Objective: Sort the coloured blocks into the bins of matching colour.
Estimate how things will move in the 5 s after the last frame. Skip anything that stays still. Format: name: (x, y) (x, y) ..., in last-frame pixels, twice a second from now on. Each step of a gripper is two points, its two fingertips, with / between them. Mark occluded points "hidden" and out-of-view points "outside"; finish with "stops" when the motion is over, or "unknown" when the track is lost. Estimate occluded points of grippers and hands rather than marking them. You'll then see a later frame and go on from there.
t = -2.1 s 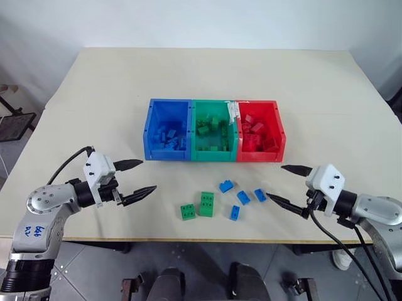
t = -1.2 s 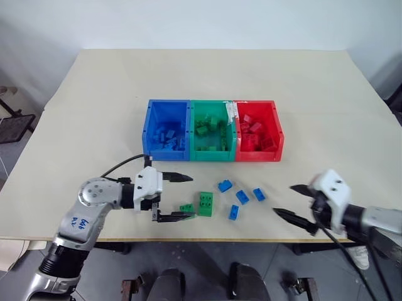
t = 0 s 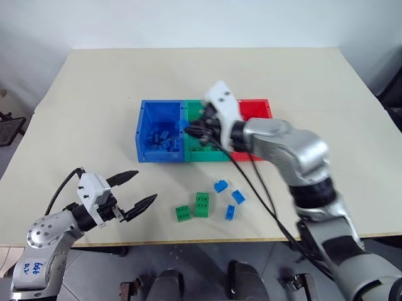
small blue block: (184, 125) (166, 126) (167, 131) (170, 134) (173, 134) (167, 135) (163, 135) stops
small blue block: (238, 197) (240, 198) (241, 197) (242, 197) (244, 191) (229, 167) (168, 126) stops
small blue block: (230, 213) (232, 213) (233, 212) (234, 212) (236, 213) (231, 212) (229, 213) (231, 213) (232, 212) (226, 196) (218, 175)
left gripper: (139, 171)/(158, 194) (137, 165)/(157, 189) (158, 169)/(172, 196) (185, 177)/(190, 209) (175, 175)/(183, 206) (153, 161)/(169, 188) (133, 167)/(153, 189) (146, 165)/(164, 190) (183, 179)/(187, 212) (173, 176)/(181, 208) (160, 172)/(172, 201)
right gripper: (188, 123)/(184, 130) (196, 120)/(185, 139) (229, 145)/(217, 172) (259, 186)/(251, 213) (247, 188)/(242, 198) (233, 166)/(231, 173) (173, 122)/(168, 134) (200, 131)/(194, 160) (276, 187)/(271, 219) (253, 179)/(249, 205) (226, 165)/(220, 184)

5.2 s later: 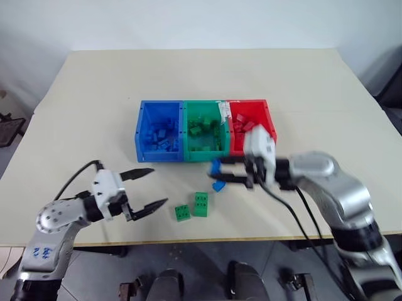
small blue block: (170, 125) hidden (167, 124) (171, 124) (173, 124) (169, 124) hidden (168, 124) (170, 123) (175, 123) (178, 123)
small blue block: (215, 167) (175, 136) (168, 133) (172, 132) (174, 132) (170, 132) hidden (168, 133) (171, 133) (175, 132) (178, 131)
small blue block: (219, 185) (218, 185) (218, 186) (220, 185) (221, 184) (207, 170) (180, 142) (170, 132) (173, 133) (178, 133) (180, 133)
left gripper: (155, 170)/(168, 199) (127, 164)/(148, 186) (130, 166)/(149, 190) (164, 170)/(173, 199) (170, 171)/(178, 202) (156, 166)/(170, 194) (124, 163)/(146, 183) (115, 165)/(136, 187) (149, 173)/(160, 200) (198, 184)/(199, 215) (210, 193)/(208, 221)
right gripper: (215, 159)/(209, 175) (173, 120)/(161, 142) (202, 125)/(191, 155) (252, 168)/(246, 197) (235, 177)/(231, 196) (209, 163)/(204, 178) (179, 130)/(168, 147) (194, 127)/(185, 152) (229, 153)/(223, 185) (252, 183)/(248, 217) (257, 192)/(252, 228)

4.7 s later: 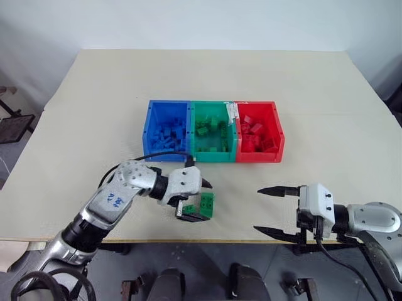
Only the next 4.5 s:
large green block: (206, 205) (207, 209) (227, 166) (218, 143) (209, 137) (215, 137) (211, 137) (215, 137) (213, 137) (210, 137)
square green block: (188, 212) (188, 211) (187, 211) (185, 211) (183, 212) (187, 211) (185, 211) (190, 202) (194, 168) (199, 135)
left gripper: (212, 187)/(210, 219) (209, 197)/(207, 223) (225, 152)/(231, 179) (204, 130)/(212, 158) (180, 124)/(189, 154) (122, 169)/(133, 195) (189, 189)/(197, 217) (189, 196)/(195, 209) (191, 163)/(199, 184) (193, 130)/(203, 159)
right gripper: (257, 191)/(253, 227) (257, 193)/(252, 228) (263, 181)/(251, 212) (268, 161)/(252, 191) (268, 147)/(250, 178) (225, 174)/(224, 209) (261, 191)/(258, 223) (267, 193)/(260, 224) (275, 176)/(262, 205) (284, 160)/(263, 186)

